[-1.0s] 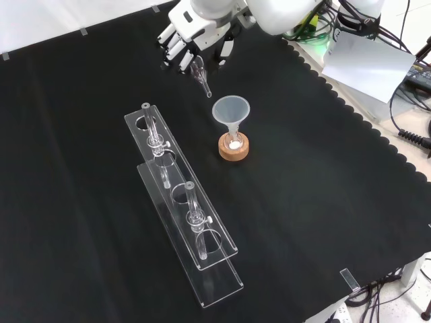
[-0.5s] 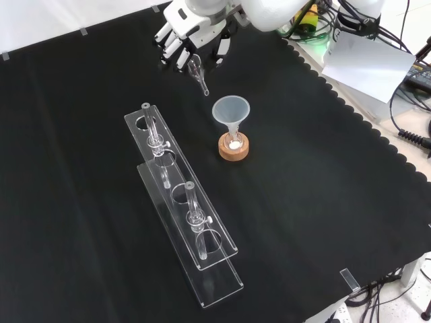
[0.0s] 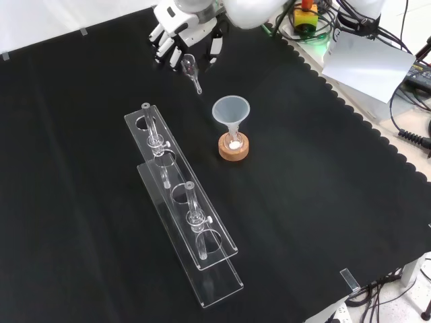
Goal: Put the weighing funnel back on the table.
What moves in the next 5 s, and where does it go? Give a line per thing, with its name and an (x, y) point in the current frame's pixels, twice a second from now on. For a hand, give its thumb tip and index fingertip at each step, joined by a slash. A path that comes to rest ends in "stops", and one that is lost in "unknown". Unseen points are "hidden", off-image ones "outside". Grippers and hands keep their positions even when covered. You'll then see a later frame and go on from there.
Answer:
glass weighing funnel: (191, 71) (187, 82) (185, 93) (187, 102) (189, 111) (190, 117) (191, 121) (191, 125) (193, 128) stops
five-fingered robot hand: (206, 69)/(176, 73) (203, 79)/(172, 84) (200, 89)/(169, 94) (202, 98)/(171, 104) (203, 107)/(174, 113) (204, 113)/(176, 119) (204, 117)/(176, 123) (205, 121)/(177, 127) (206, 123)/(179, 131) stops

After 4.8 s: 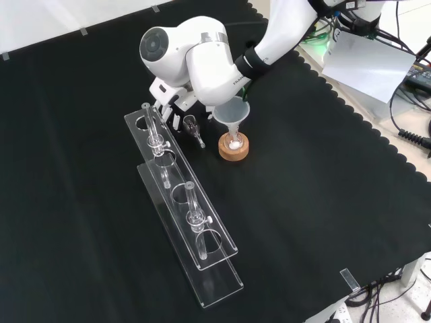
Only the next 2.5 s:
five-fingered robot hand: (207, 124)/(180, 133) (207, 126)/(178, 134) (207, 124)/(173, 131) (206, 114)/(167, 118) (205, 103)/(163, 105) (205, 90)/(161, 92)

